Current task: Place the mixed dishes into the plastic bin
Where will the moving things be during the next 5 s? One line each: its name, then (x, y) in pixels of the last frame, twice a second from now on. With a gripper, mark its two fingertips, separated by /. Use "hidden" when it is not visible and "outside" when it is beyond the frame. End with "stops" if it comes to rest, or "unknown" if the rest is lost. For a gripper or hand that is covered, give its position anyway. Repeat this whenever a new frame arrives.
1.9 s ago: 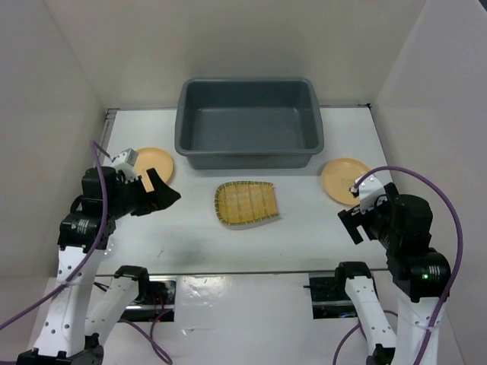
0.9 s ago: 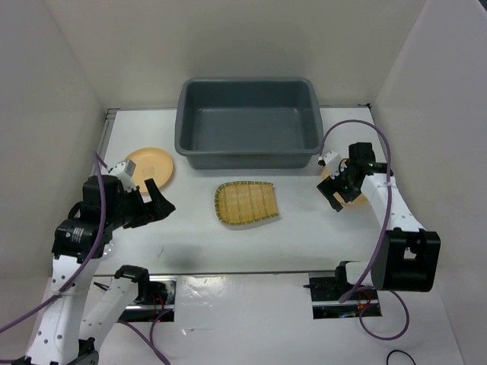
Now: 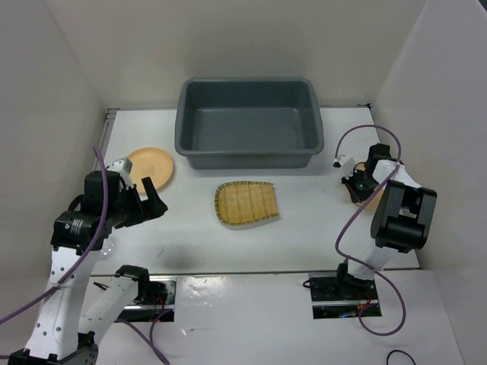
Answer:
round tan plate: (367, 187) (378, 105) (290, 101) (282, 116) (278, 122) stops
round tan plate: (147, 170) (147, 170) (147, 170) (147, 170) (147, 170) (147, 170) (147, 170) (147, 169) (150, 157) (120, 83) (205, 65)
robot's left gripper: (140, 215)/(166, 207) (139, 216)/(165, 209) (137, 216)/(162, 207) (133, 217)/(158, 204) (133, 187)/(160, 175) (122, 158)/(141, 144) (113, 160)/(130, 148) (120, 176)/(133, 170) (125, 168)/(125, 168) (97, 95)/(97, 95) (190, 90)/(190, 90)
robot's right gripper: (354, 201)/(354, 201) (357, 137)/(357, 137) (269, 119)/(269, 119) (269, 128)/(269, 128) (261, 139)/(272, 123) (296, 96)/(316, 78) (296, 123)/(314, 107) (301, 132)/(320, 117) (306, 136)/(326, 120) (320, 151)/(345, 139) (336, 170)/(365, 165)

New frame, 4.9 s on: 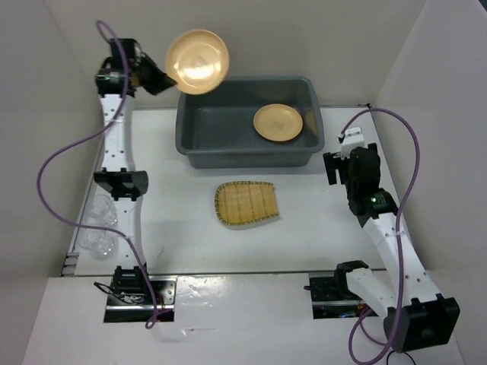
round tan plate: (197, 62) (258, 93) (274, 104) (276, 113) (279, 119) stops
robot's left gripper: (175, 82)/(175, 82) (255, 120)/(255, 120) (254, 121)/(254, 121) (256, 124)/(256, 122) (253, 129)/(262, 114) (248, 132)/(257, 122) (246, 133)/(251, 129) (237, 142)/(237, 142) (221, 136)/(221, 136) (203, 123)/(216, 120) (175, 155)/(193, 152)
robot's right gripper: (336, 167)/(365, 162) (343, 174)/(374, 169) (341, 179)/(372, 172) (339, 180)/(369, 172) (337, 180)/(367, 172) (336, 180)/(366, 172) (334, 181)/(363, 173) (334, 142)/(334, 142) (295, 130)/(295, 130) (270, 120)/(284, 111) (250, 134)/(264, 124)

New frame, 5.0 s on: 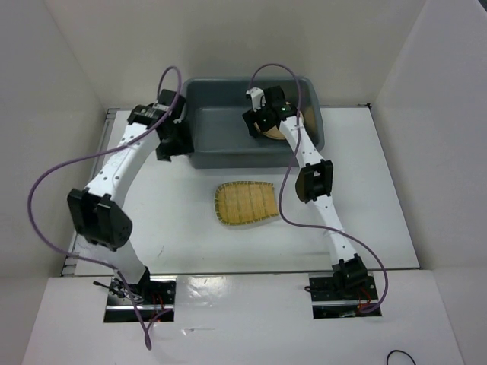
round tan plate: (278, 122) (278, 122) (270, 122) (263, 123) (258, 125) stops
round tan plate: (279, 119) (279, 119) (270, 119) (263, 120) (258, 122) stops
robot's left gripper: (171, 159)/(189, 155) (159, 166)/(176, 159) (155, 165)/(172, 158) (153, 166)/(170, 159) (148, 163)/(165, 156) (137, 185)/(156, 178) (142, 202)/(161, 196) stops
robot's right gripper: (249, 134)/(263, 124) (256, 134)/(259, 131) (247, 134)/(249, 133) (232, 141)/(247, 127) (247, 79)/(271, 64) (259, 191)/(276, 174) (239, 236)/(250, 212) (238, 235)/(243, 210) (239, 238)/(241, 213) (235, 209)/(235, 209) (237, 205)/(237, 204)

